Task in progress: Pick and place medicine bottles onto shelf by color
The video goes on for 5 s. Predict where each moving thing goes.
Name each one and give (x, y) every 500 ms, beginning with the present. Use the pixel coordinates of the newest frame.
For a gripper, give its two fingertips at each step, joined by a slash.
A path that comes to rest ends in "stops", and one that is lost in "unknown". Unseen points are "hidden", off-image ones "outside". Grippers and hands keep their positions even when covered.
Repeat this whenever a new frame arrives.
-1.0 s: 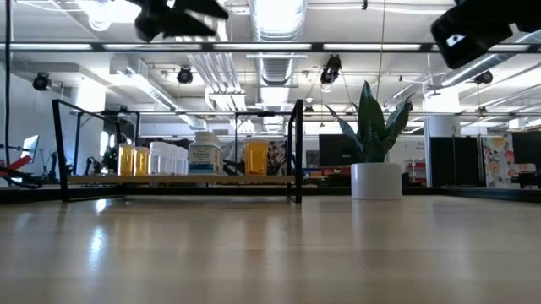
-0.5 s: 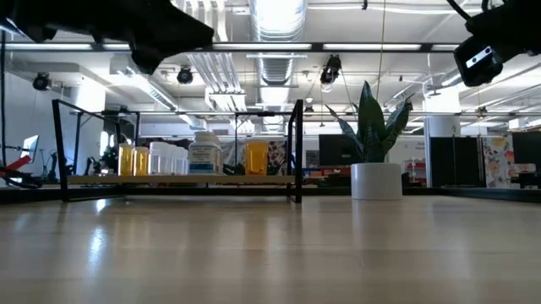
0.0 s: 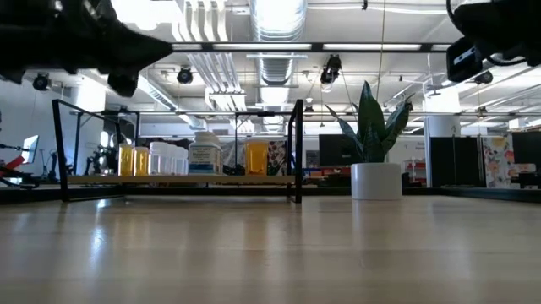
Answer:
robot's left gripper: (175, 45)/(175, 45) (147, 58)/(146, 58) (134, 69)/(134, 69) stops
robot's right gripper: (453, 28)/(453, 28) (459, 46)/(459, 46) (441, 72)/(441, 72) (422, 94)/(422, 94) stops

